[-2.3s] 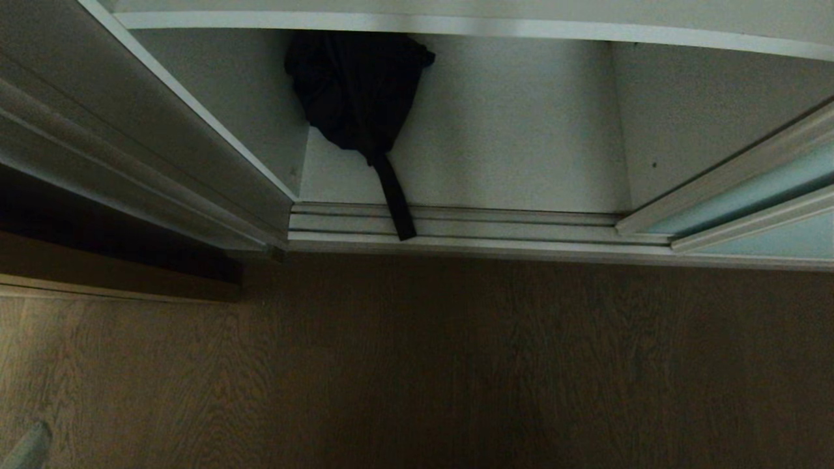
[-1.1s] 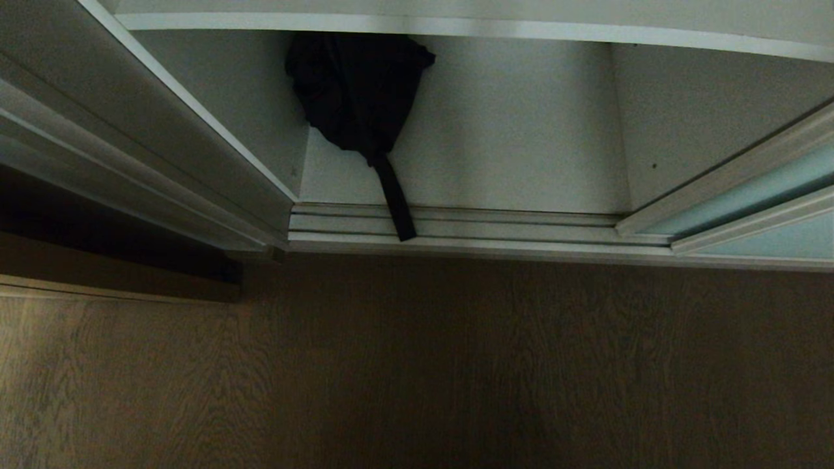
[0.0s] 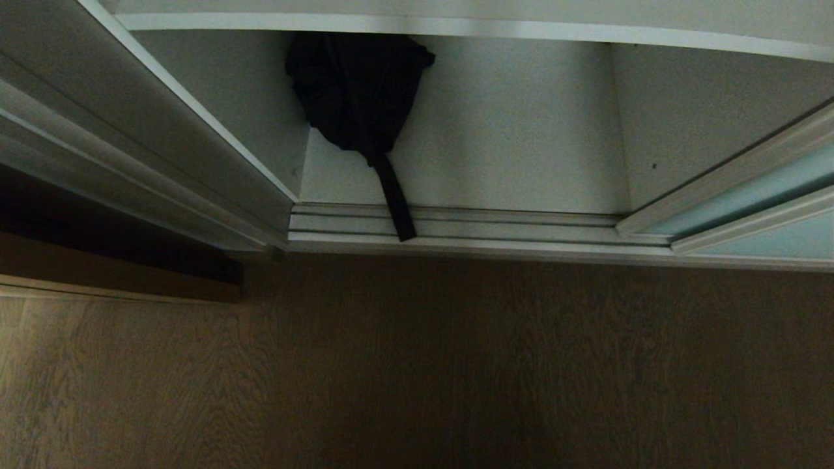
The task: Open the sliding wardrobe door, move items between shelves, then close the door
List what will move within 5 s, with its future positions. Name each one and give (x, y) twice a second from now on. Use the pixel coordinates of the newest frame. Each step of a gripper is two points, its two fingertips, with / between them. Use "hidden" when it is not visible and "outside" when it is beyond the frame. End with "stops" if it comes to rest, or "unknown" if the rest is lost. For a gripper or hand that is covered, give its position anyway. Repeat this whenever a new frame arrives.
frosted blue sliding wardrobe door: (778, 232) (778, 232) (778, 232) (776, 235) (772, 243) (767, 247) (764, 252) stops

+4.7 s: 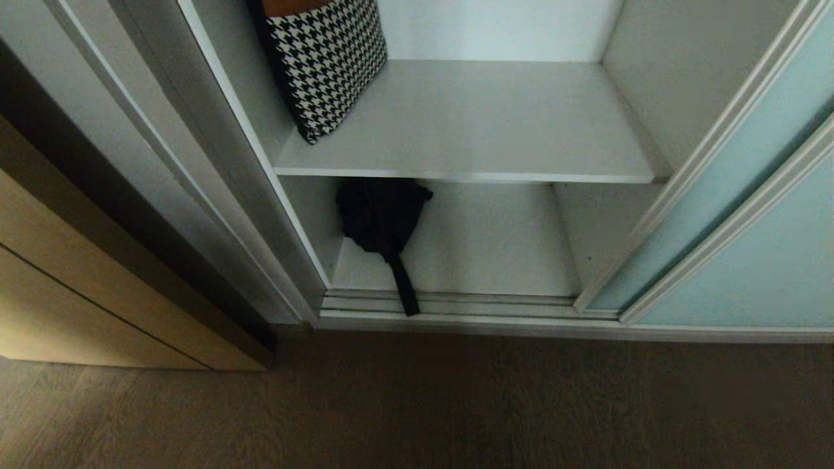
frosted blue sliding wardrobe door: (762, 255) (760, 251) (757, 245) (756, 242) stops

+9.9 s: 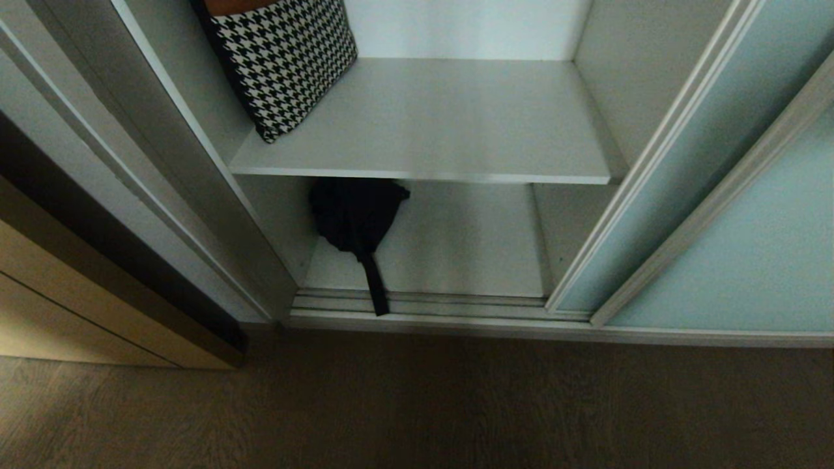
frosted blue sliding wardrobe door: (753, 236) (753, 236) (753, 236) (753, 236) (753, 236) (751, 230) (741, 213) (712, 190) (661, 170) (611, 159) (564, 152)
right gripper: outside outside outside outside (822, 113)/(817, 121) (809, 113)/(802, 121) (755, 111)/(749, 119) (682, 119)/(677, 128) (710, 122)/(703, 133) (792, 95)/(783, 108) outside

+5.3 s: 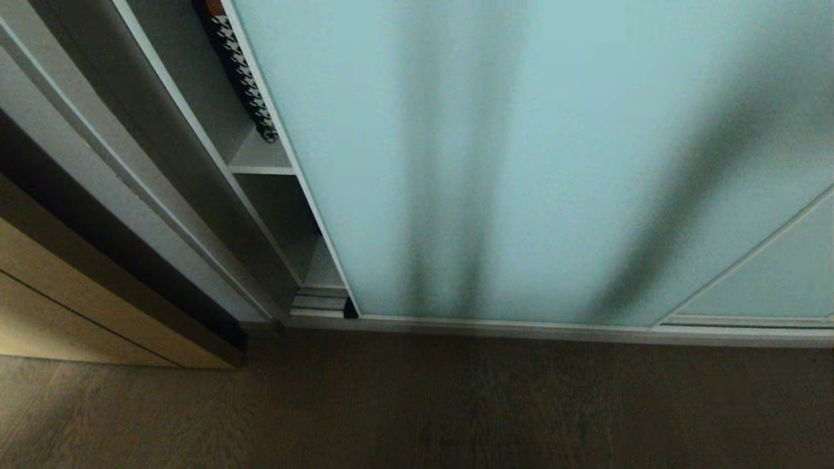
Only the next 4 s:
frosted blue sliding wardrobe door: (540, 149) (509, 143) (479, 138) (453, 133) (446, 132) stops

